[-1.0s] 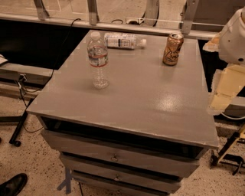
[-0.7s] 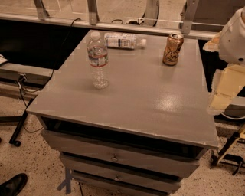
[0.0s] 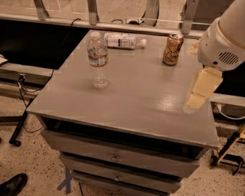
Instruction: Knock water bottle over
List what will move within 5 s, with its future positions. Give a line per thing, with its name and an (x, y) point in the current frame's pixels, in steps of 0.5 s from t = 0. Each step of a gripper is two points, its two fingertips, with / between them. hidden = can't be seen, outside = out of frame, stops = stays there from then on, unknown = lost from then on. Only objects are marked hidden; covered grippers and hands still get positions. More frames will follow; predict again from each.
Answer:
robot gripper with yellow fingers: (188, 110)/(188, 52) (156, 109)/(166, 57) (125, 107)/(147, 61) (108, 102)/(133, 59) (101, 100)/(128, 58) (95, 94)/(124, 56) (87, 87)/(120, 53) (82, 80)/(120, 53) (82, 72)/(123, 53) (89, 62)/(131, 47) (97, 56)/(138, 43)

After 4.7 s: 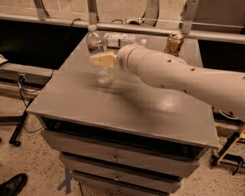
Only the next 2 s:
clear water bottle with red-striped label: (99, 56) (96, 60) (92, 64) (91, 64) (94, 64)
robot gripper with yellow fingers: (92, 59)/(133, 45) (99, 54)/(140, 42) (106, 50)/(147, 39) (110, 50)/(152, 36) (111, 55)/(150, 35)

